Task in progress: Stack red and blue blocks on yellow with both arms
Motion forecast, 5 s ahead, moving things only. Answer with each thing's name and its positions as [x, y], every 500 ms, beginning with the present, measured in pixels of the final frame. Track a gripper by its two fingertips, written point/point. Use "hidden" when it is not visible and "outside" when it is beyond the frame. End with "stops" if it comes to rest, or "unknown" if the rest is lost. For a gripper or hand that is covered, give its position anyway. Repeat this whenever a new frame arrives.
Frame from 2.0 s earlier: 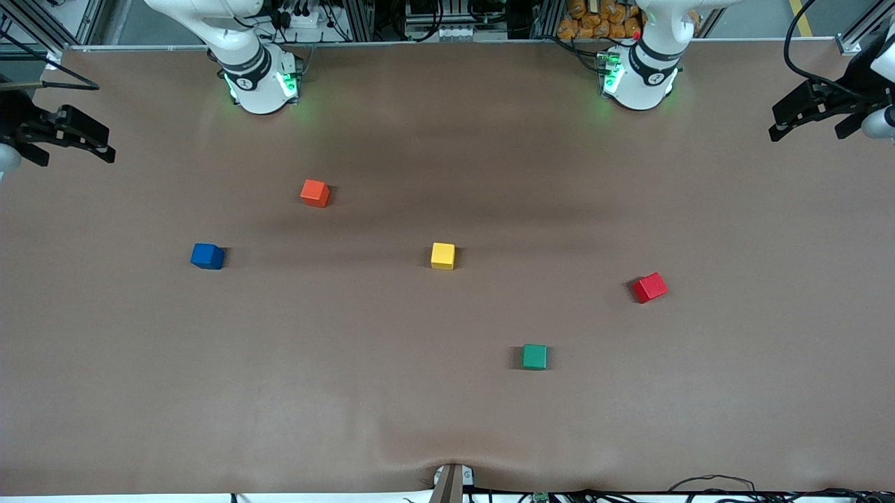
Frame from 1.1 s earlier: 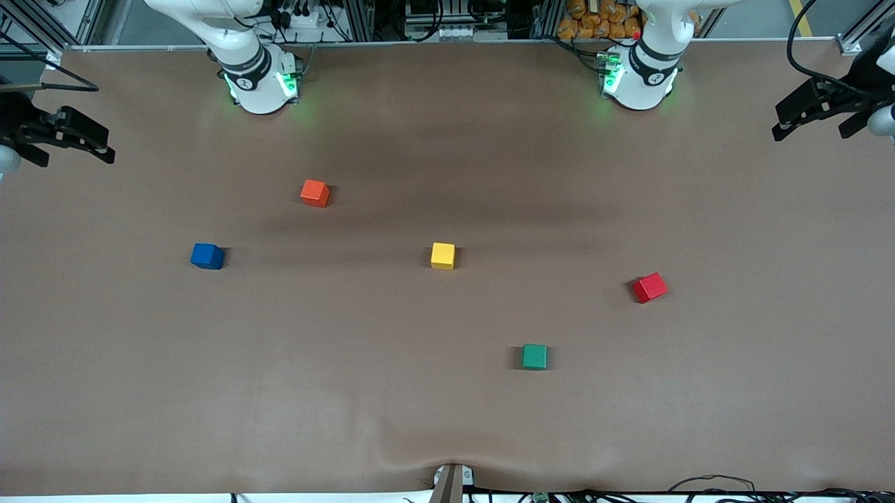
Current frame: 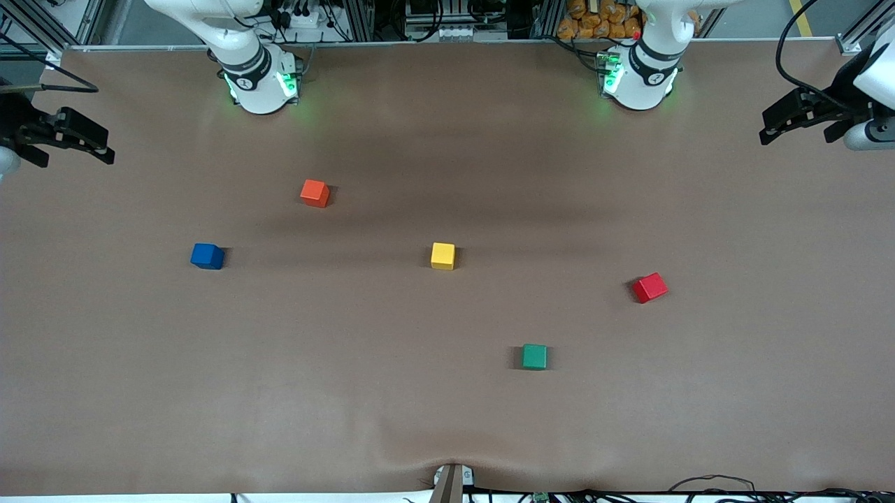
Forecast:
robot's left gripper: [766, 143]/[826, 140] [760, 145]/[818, 142] [750, 150]/[808, 148] [745, 156]/[802, 154] [738, 164]/[793, 162] [735, 165]/[790, 164] [730, 171]/[783, 169] [707, 201]/[756, 197] [674, 227]/[717, 218] [654, 247]/[693, 236] [648, 254]/[685, 242]

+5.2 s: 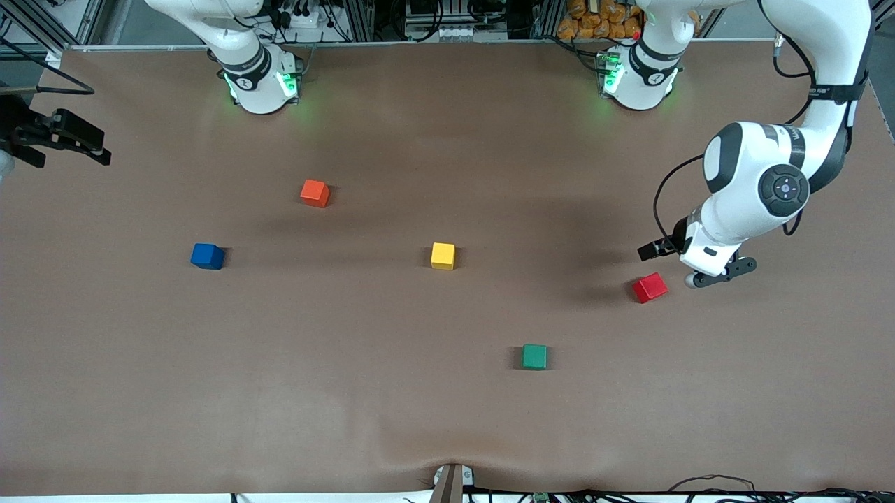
robot's left gripper: [645, 258]/[681, 246] [634, 270]/[666, 256] [629, 280]/[660, 265] [630, 283]/[660, 267] [634, 286]/[666, 271] [636, 289]/[668, 275] [637, 288]/[663, 277] [640, 287]/[659, 280] [646, 291]/[665, 283] [652, 284]/[673, 275] [640, 276]/[663, 268]

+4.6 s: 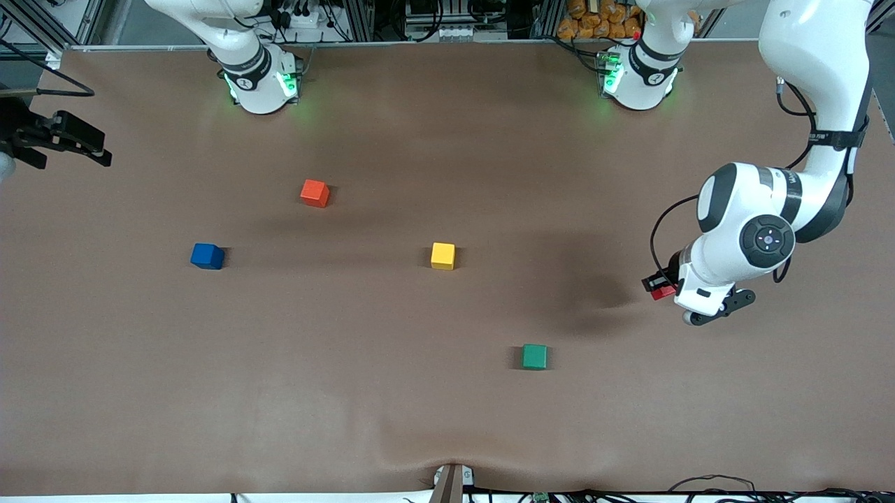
red block: [661, 285] [648, 278] hidden hidden hidden [448, 246] stops
robot's left gripper: [651, 283]/[672, 274] [637, 275]/[660, 266] [572, 254]/[597, 251] [489, 240]/[513, 241] [450, 237]/[473, 240] [440, 240]/[461, 244] [435, 241]/[456, 244] [431, 240]/[452, 243] [427, 240]/[461, 245] [431, 232]/[470, 236] [461, 222]/[507, 221]
robot's right gripper: [47, 163]/[107, 160] [47, 163]/[107, 161] [47, 163]/[107, 161] [47, 163]/[107, 161] [37, 169]/[96, 169] [52, 193]/[105, 195] [54, 209]/[104, 212] [49, 213]/[100, 217] [57, 221]/[105, 225] [89, 242]/[130, 249] [137, 254]/[174, 258]

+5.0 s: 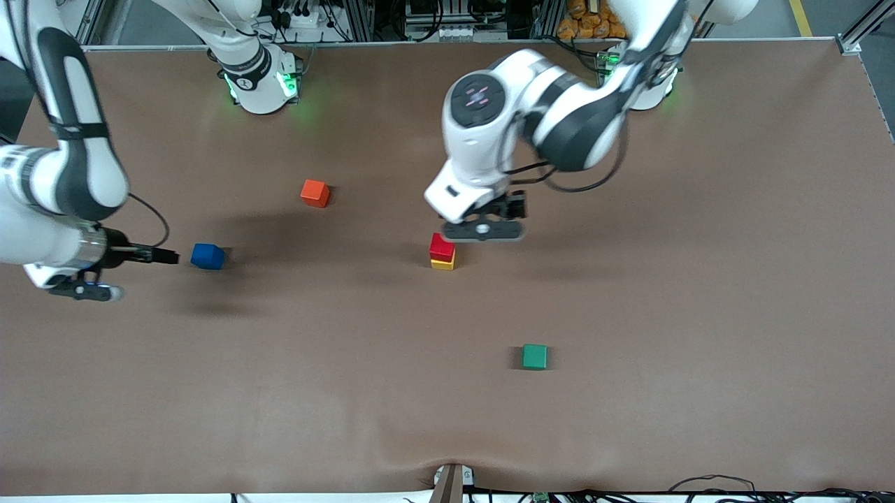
blue block: [207, 256] [207, 256] [207, 256] [208, 257] [208, 257] [206, 251] [204, 246] [222, 246] [273, 233] [353, 224] [408, 232]
robot's left gripper: [461, 222]/[507, 221] [577, 203]/[634, 200] [676, 182]/[739, 178] [728, 175]/[790, 173] [724, 177]/[785, 175] [715, 175]/[776, 174] [691, 169]/[750, 168] [683, 162]/[742, 160] stops
robot's right gripper: [137, 254]/[174, 258] [166, 252]/[202, 255] [178, 253]/[212, 255] [183, 253]/[217, 254] [193, 253]/[214, 253] [194, 247]/[214, 247] [186, 244]/[207, 241] [208, 244]/[232, 238] [256, 233]/[283, 228] [338, 214]/[366, 208] [399, 228]/[426, 225]

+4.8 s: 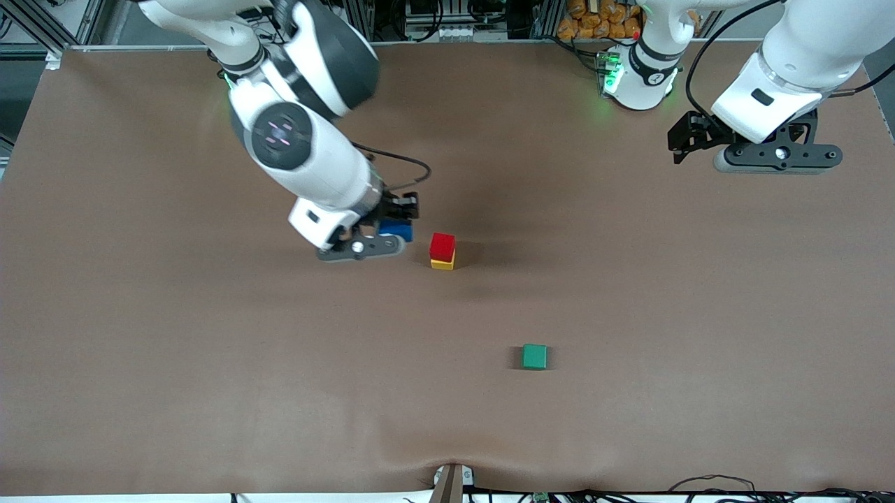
blue block: [396, 229] [423, 235] [443, 239] [439, 244] [432, 250] [433, 250] [437, 247] stops
robot's left gripper: [680, 161]/[739, 162] [686, 162]/[746, 163] [693, 164]/[754, 166] [698, 166]/[758, 168] [696, 174]/[756, 177] [701, 175]/[761, 178] [714, 179]/[774, 179] [722, 186]/[782, 186] [715, 187]/[775, 188] [711, 186]/[771, 187] [708, 184]/[768, 186]
robot's right gripper: [381, 224]/[408, 220] [413, 227]/[439, 225] [433, 236]/[457, 236] [428, 236]/[452, 239] [420, 240]/[444, 244] [422, 240]/[446, 245] [425, 242]/[448, 247] [426, 240]/[448, 245] [428, 239]/[451, 243] [419, 235]/[458, 243] [391, 236]/[432, 247]

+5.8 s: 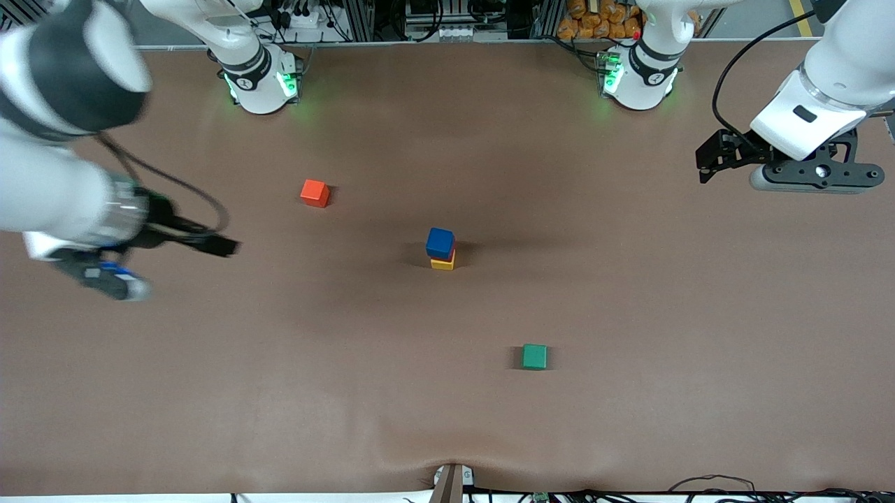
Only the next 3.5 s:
robot's right gripper: [182, 226]/[227, 246] [42, 188]/[97, 203] [65, 162]/[122, 173] [74, 145]/[132, 153] [54, 140]/[115, 143] [53, 141]/[115, 142] [52, 142]/[114, 142] [48, 150]/[110, 148]

